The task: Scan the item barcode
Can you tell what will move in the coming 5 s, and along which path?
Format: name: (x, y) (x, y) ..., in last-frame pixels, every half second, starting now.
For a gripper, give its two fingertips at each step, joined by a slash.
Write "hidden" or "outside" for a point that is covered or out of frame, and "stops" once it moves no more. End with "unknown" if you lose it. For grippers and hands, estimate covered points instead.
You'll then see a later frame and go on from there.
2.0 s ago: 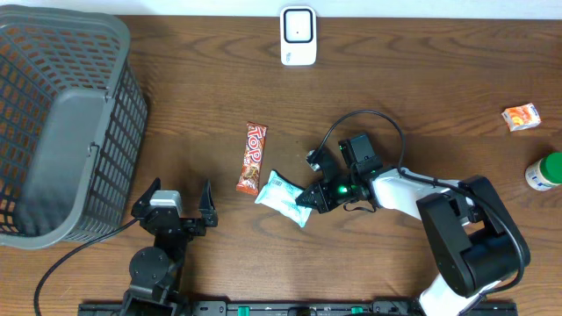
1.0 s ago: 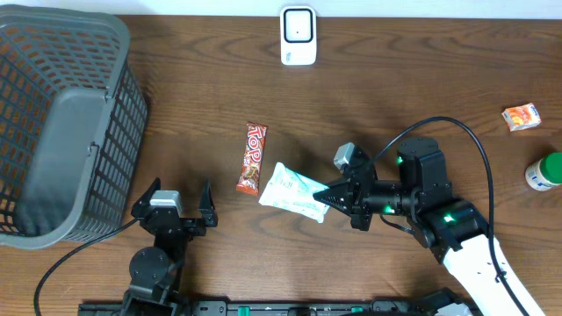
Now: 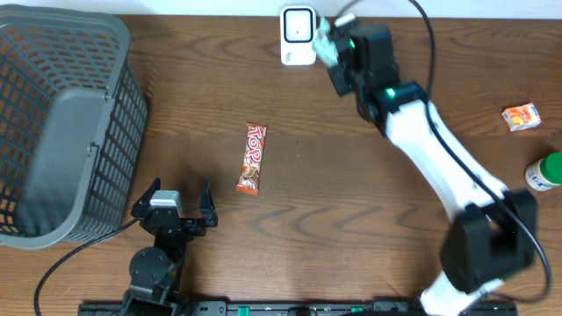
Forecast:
light teal wipes packet: (327, 44) hidden (327, 39) (325, 35) (320, 39) (349, 37) (452, 75) (501, 151) (511, 155) stops
robot's right gripper: (345, 53)/(345, 53) (334, 11)/(334, 11) (326, 40)/(326, 40) (324, 38)/(324, 38) (312, 42)/(312, 42) (352, 35)/(352, 35) (447, 71)/(447, 71) (498, 135)/(498, 135) (473, 146)/(514, 141) (313, 99)/(352, 105) (232, 145)/(258, 144)

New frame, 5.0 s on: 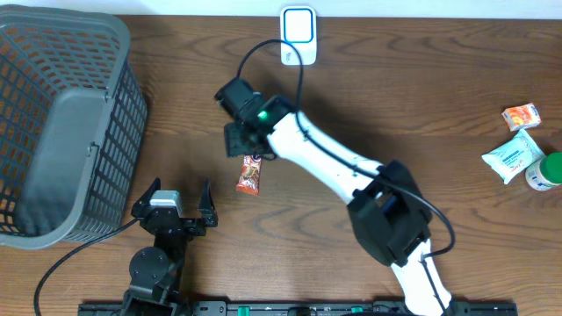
red candy bar: (252, 158) (252, 158) (257, 160) (277, 151) (285, 156) (289, 165) (294, 175) (299, 186) (299, 186) (299, 186) hidden
robot's right gripper: (232, 145)/(258, 144) (239, 146)/(264, 148) (254, 153)/(264, 154) (281, 154)/(281, 154) (268, 137)/(268, 137) (279, 156)/(279, 156) (293, 185)/(294, 186) (326, 159)/(334, 163) (308, 170)/(308, 170) (289, 194)/(289, 194) (318, 181)/(318, 181)

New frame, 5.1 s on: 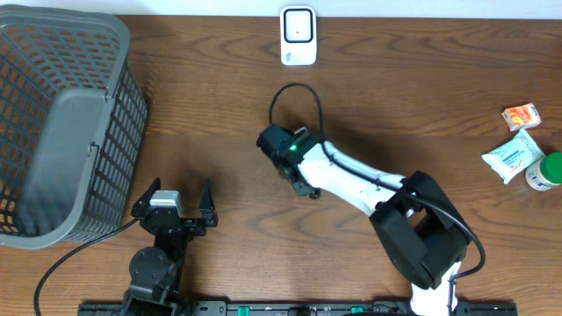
red candy bar: hidden (328, 147) (328, 147) (328, 147) hidden (338, 136) (344, 129) (355, 119) (358, 119) (358, 119) (359, 112)
robot's right gripper: (322, 174)/(322, 174) (331, 153)/(332, 153) (314, 136)/(314, 136) (304, 151)/(304, 151) (330, 141)/(330, 141) (334, 132)/(334, 132) (345, 140)/(345, 140) (368, 126)/(370, 126) (342, 124)/(373, 101) (352, 130)/(373, 105) (357, 119)/(361, 114)

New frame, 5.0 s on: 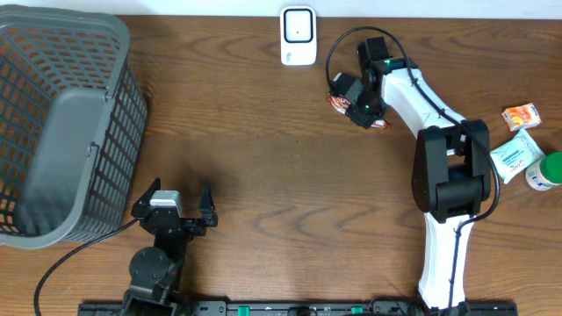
red candy bar: (359, 112) (355, 126) (316, 168) (306, 169) (304, 137) (307, 88) (309, 39) (309, 23) (319, 25) (344, 45) (398, 80)
robot's right gripper: (357, 119)/(361, 114) (354, 131)/(354, 131) (313, 178)/(313, 178) (299, 169)/(299, 169) (301, 187)/(301, 187) (315, 137)/(315, 137) (319, 58)/(319, 58) (305, 13)/(305, 13) (323, 23)/(323, 23) (352, 24)/(352, 24) (491, 84)/(491, 84)

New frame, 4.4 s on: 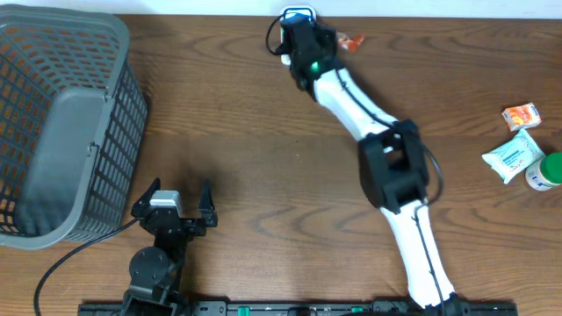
red candy bar: (334, 39) (387, 73) (440, 107) (483, 134) stops
robot's right gripper: (337, 33)/(337, 33) (487, 62)/(487, 62) (492, 126)/(492, 126) (486, 119)/(521, 144) (537, 73)/outside outside (546, 250)/outside (535, 238)/outside (475, 165)/(520, 177) (440, 165)/(481, 175) (413, 176)/(458, 180)

